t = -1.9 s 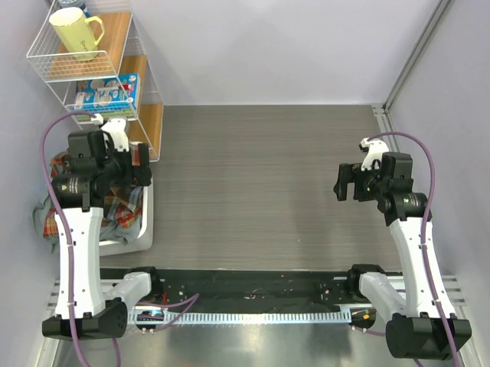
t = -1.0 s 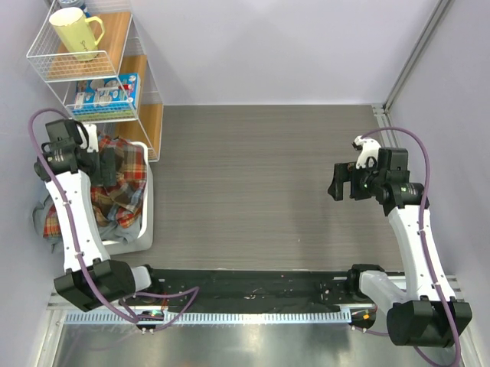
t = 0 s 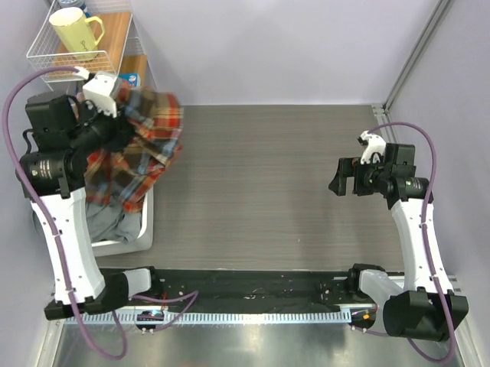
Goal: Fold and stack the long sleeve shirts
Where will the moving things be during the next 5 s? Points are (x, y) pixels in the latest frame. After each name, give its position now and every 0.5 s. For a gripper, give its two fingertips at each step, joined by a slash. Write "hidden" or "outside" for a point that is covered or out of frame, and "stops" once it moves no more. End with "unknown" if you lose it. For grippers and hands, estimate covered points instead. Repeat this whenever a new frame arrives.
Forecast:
red and brown plaid shirt: (132, 145) (228, 159) (267, 171) (267, 177) (270, 174) (271, 172) (276, 154) (296, 145) (300, 152) (300, 151) (274, 155)
robot's left gripper: (130, 126)/(135, 127) (212, 98)/(221, 105) (186, 166)/(207, 176) (184, 190)/(204, 192) (176, 191)/(194, 186) (174, 191)/(192, 184) (174, 186)/(190, 180) (204, 179)/(223, 187) (260, 194)/(276, 208) (287, 190)/(287, 190) (229, 141)/(229, 142)
robot's right gripper: (330, 186)/(355, 184) (337, 181)/(360, 183) (332, 177)/(354, 171) (279, 205)/(292, 188) (251, 223)/(256, 201) (242, 227)/(242, 215) (242, 147)/(242, 147) (325, 91)/(326, 91) (336, 92)/(336, 92) (340, 86)/(340, 86) (358, 74)/(359, 74)

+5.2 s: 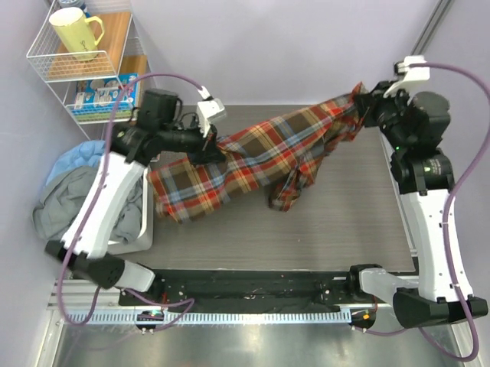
red and brown plaid shirt: (260, 159) (263, 186) (263, 186) (263, 186) (264, 186) (262, 183) stops
robot's left gripper: (225, 157)/(226, 157) (208, 181)/(218, 187) (207, 220)/(215, 236) (216, 223)/(223, 242) (216, 225)/(216, 226) (215, 201)/(220, 211) (228, 226)/(232, 243) (230, 237)/(230, 238) (220, 214)/(220, 214) stops
robot's right gripper: (356, 95)/(357, 95) (323, 170)/(342, 168) (315, 190)/(335, 188) (302, 213)/(320, 212) (311, 195)/(311, 195) (321, 171)/(322, 171) (310, 187)/(310, 187) (315, 186)/(315, 186) (287, 168)/(308, 160) (290, 213)/(311, 208) (307, 190)/(307, 190)

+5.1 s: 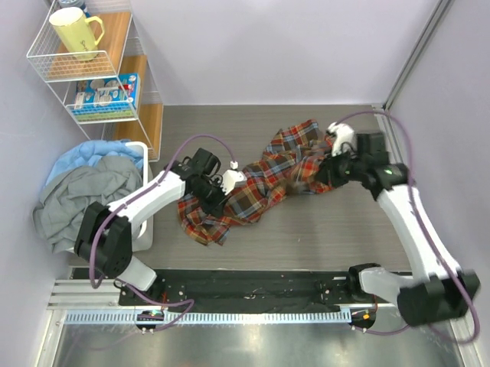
red and brown plaid shirt: (263, 181) (272, 171) (268, 177) (268, 177) (267, 176) (268, 177) (268, 180) (266, 183) (267, 183) (274, 181) (282, 185)
robot's left gripper: (222, 217)/(222, 217) (219, 252)/(219, 252) (212, 231)/(212, 231) (210, 225)/(210, 225) (206, 217)/(206, 217) (200, 205)/(200, 205) (195, 220)/(195, 220) (195, 199)/(202, 205) (200, 210)/(205, 215) (194, 181)/(194, 181) (163, 179)/(163, 179)
robot's right gripper: (315, 178)/(315, 178) (289, 117)/(293, 115) (302, 145)/(321, 139) (297, 162)/(311, 149) (309, 157)/(309, 157) (339, 124)/(339, 124) (341, 152)/(341, 152) (328, 156)/(328, 156) (328, 156)/(328, 156) (348, 137)/(348, 137) (405, 126)/(405, 126)

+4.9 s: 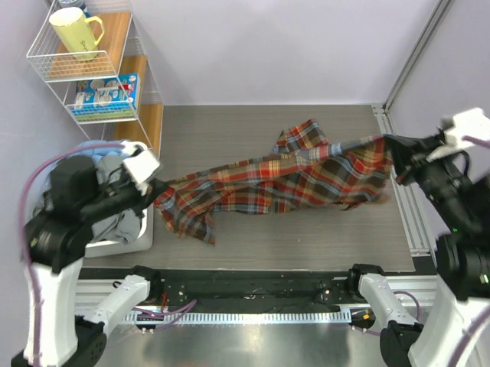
red and brown plaid shirt: (279, 180) (288, 193) (260, 94) (277, 114) (265, 168) (262, 178) (256, 107) (263, 113) (269, 155) (270, 179) (269, 182)
robot's left gripper: (171, 183)/(171, 183) (179, 141)/(179, 142) (160, 31)/(160, 31) (174, 112)/(174, 112) (186, 205)/(186, 205) (182, 207)/(182, 207) (178, 45)/(178, 45) (172, 102)/(172, 102) (184, 217)/(184, 218) (180, 230)/(178, 245) (188, 199)/(193, 215)
robot's right gripper: (389, 132)/(389, 132) (383, 99)/(383, 99) (388, 1)/(388, 1) (383, 78)/(383, 78) (348, 185)/(348, 185) (354, 180)/(354, 180) (369, 40)/(369, 40) (392, 73)/(392, 73) (350, 201)/(350, 201) (352, 229)/(358, 209) (339, 177)/(355, 170)

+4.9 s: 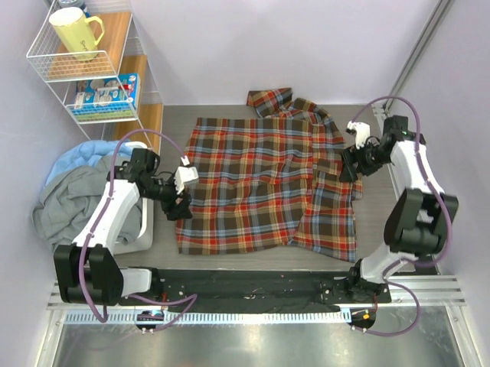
red and brown plaid shirt: (269, 182) (269, 182) (269, 182) (269, 182) (269, 182) (267, 183) (268, 186) (271, 188) (276, 196) stops
robot's left gripper: (188, 200)/(193, 217) (190, 197)/(196, 213) (190, 198)/(196, 214) (190, 197)/(196, 214) (193, 186)/(200, 202) (194, 177)/(201, 193) (198, 189)/(205, 201) (200, 193)/(207, 201) (195, 223)/(200, 232) (200, 153)/(212, 166) (208, 169)/(216, 176)
robot's right gripper: (340, 180)/(355, 172) (339, 172)/(355, 170) (341, 173)/(354, 173) (344, 175)/(347, 175) (318, 165)/(318, 165) (276, 210)/(276, 210) (281, 190)/(290, 182) (336, 197)/(344, 194) (345, 210)/(355, 205) (341, 133)/(352, 129) (328, 162)/(334, 161)

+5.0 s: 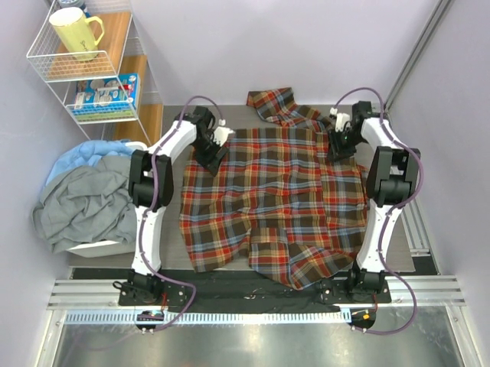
robot's left gripper: (208, 169)/(216, 176) (194, 205)/(203, 211) (200, 136)/(216, 148) (200, 127)/(217, 139) (199, 142)/(211, 153) (201, 141)/(210, 151) (208, 143)/(213, 150) (209, 140)/(212, 146) (208, 147)/(209, 147) (203, 132)/(203, 132) (197, 122)/(198, 122)
robot's right gripper: (328, 162)/(334, 161) (330, 196)/(335, 195) (324, 124)/(338, 121) (319, 131)/(331, 132) (318, 133)/(322, 133) (319, 134)/(319, 134) (319, 134)/(319, 134) (320, 134)/(320, 134) (324, 127)/(324, 127) (329, 104)/(329, 104) (336, 90)/(336, 90)

